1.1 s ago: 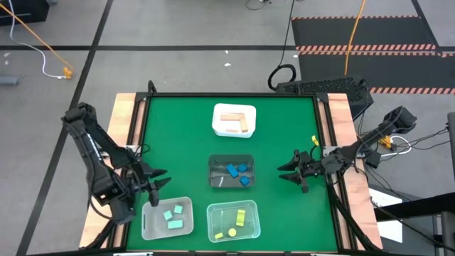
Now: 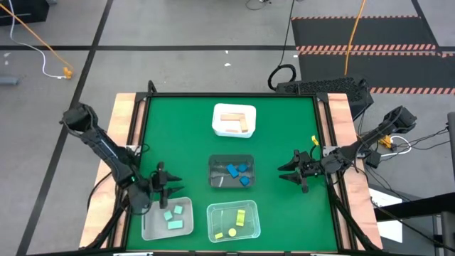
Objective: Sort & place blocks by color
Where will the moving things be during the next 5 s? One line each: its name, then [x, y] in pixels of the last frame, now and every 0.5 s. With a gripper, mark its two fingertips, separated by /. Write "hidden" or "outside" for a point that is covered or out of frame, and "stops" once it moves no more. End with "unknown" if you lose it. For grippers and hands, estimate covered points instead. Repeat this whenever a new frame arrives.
robot's left gripper: [183, 182]/[184, 189] [185, 163]/[186, 170] [182, 146]/[184, 153] [176, 131]/[180, 137] [165, 114]/[170, 118] [155, 106]/[160, 107] stops
robot's right gripper: [279, 177]/[278, 171] [279, 177]/[278, 171] [279, 177]/[278, 171] [279, 177]/[278, 171] [279, 177]/[278, 171] [279, 177]/[278, 171] [279, 177]/[278, 171] [279, 177]/[278, 171] [280, 177]/[279, 169] [283, 157]/[284, 149] [292, 128]/[295, 121]

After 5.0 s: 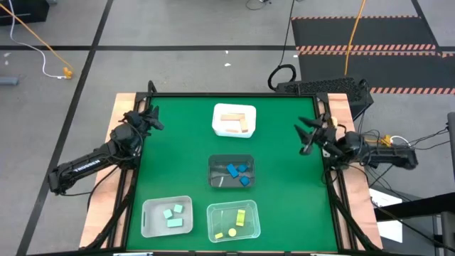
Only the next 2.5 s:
robot's right gripper: [292, 128]/[295, 121] [309, 105]/[315, 101] [313, 100]/[321, 96] stops

